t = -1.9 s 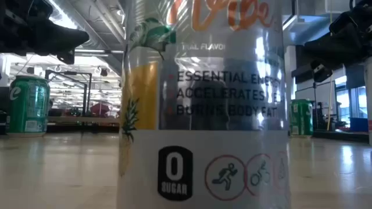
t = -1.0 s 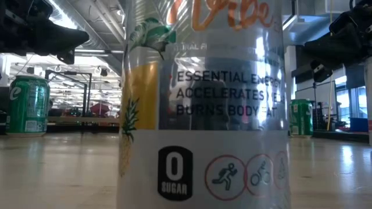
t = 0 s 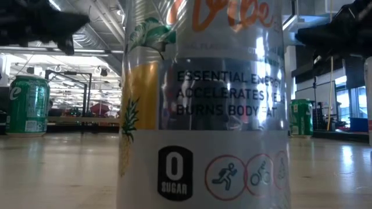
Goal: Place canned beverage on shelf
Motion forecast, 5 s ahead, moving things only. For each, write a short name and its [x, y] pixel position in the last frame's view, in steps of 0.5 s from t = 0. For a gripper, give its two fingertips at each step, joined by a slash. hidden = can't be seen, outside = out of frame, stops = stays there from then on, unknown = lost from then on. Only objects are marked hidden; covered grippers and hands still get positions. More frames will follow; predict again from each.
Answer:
robot's left gripper: [88, 15]/[88, 15] outside outside outside outside [190, 3]/outside [203, 40]/[212, 26] [207, 62]/[215, 51] [204, 65]/[212, 55] [207, 63]/[214, 53] [201, 73]/[212, 60]
robot's right gripper: [298, 31]/[296, 34] [295, 23]/[294, 26] [296, 21]/[295, 24] [295, 23]/[294, 26] [294, 28]/[293, 31] [293, 29]/[292, 32] [292, 34]/[291, 36] stops

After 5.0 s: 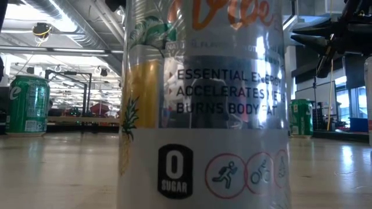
slim silver-white can: hidden hidden hidden hidden hidden [110, 82] [103, 92] [98, 95] [96, 91] [94, 91] [90, 94]
robot's left gripper: [201, 73]/[212, 60] [205, 88]/[220, 79] [199, 56]/[209, 46] [167, 24]/[176, 16] [126, 51]/[135, 50] [114, 73]/[123, 73] [105, 83]/[115, 83] [102, 87]/[112, 87] [99, 77]/[109, 77] [96, 86]/[106, 86] [91, 87]/[104, 88]
robot's right gripper: [292, 33]/[291, 36] [292, 33]/[291, 36] [292, 34]/[291, 37] [291, 36]/[291, 38] [291, 42]/[290, 45] [291, 47]/[291, 49] [291, 49]/[291, 52] [291, 51]/[291, 53] stops

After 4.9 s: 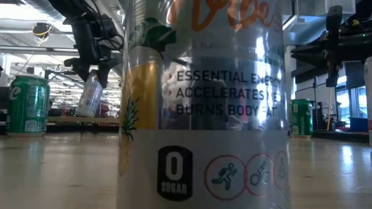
robot's left gripper: [92, 87]/[104, 88] [94, 77]/[108, 77] [123, 52]/[133, 42] [160, 11]/outside outside outside outside outside outside outside outside
robot's right gripper: [291, 52]/[291, 55] [291, 52]/[291, 54] [290, 47]/[290, 50] [285, 19]/[284, 22] outside outside outside outside outside outside outside

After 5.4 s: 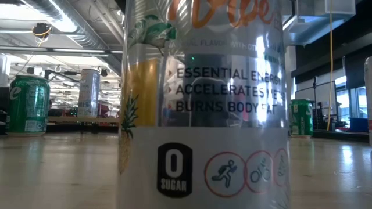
silver Celsius Tropical Vibe can: [203, 103] [197, 77] [130, 3] [109, 4] [84, 7] [66, 15] [72, 44] [78, 73] [78, 95] [67, 94] [67, 94]
robot's left gripper: outside outside outside outside outside outside outside [99, 37]/[92, 24] [95, 69]/[87, 60] [85, 49]/[69, 26] [81, 38]/[75, 19]
robot's right gripper: outside outside outside outside outside outside outside outside/[127, 17] [103, 3]/[123, 28] [104, 1]/[124, 27] outside/[173, 10]

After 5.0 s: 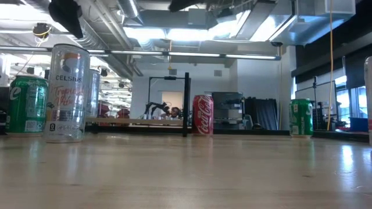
silver Celsius Tropical Vibe can: [67, 94] [67, 94] [67, 94] [67, 94] [75, 80] [87, 62] [85, 74] [76, 85] stops
robot's left gripper: [81, 38]/[75, 19] [72, 50]/[81, 35] [73, 58]/[79, 46] [68, 69]/[68, 60] [69, 50]/[64, 44] [89, 42]/[88, 38] [84, 52]/[83, 50] [78, 66]/[78, 64] [80, 68]/[79, 66] stops
robot's right gripper: outside/[173, 10] outside/[205, 13] outside/[208, 13] outside/[205, 11] outside/[205, 10] outside/[204, 11] [211, 1]/[202, 18] [203, 0]/[195, 18] outside/[195, 17] stops

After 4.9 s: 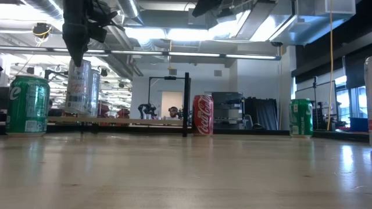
green Sprite can: [28, 106] [28, 106] [28, 106] [28, 106] [28, 106] [28, 106] [28, 106] [28, 106] [31, 106] [50, 93] [93, 69]
robot's left gripper: [80, 69]/[79, 66] [78, 73]/[77, 71] [77, 71]/[76, 69] [93, 43]/[96, 36] [73, 33]/[79, 20] [46, 53]/[56, 46] [22, 72]/[34, 72] [31, 78]/[41, 77] [25, 91]/[36, 91] [38, 83]/[47, 81] [87, 53]/[99, 49]
robot's right gripper: outside/[195, 16] outside/[195, 16] outside/[195, 16] outside/[196, 11] outside outside/[225, 7] outside/[231, 3] outside/[228, 1] outside stops

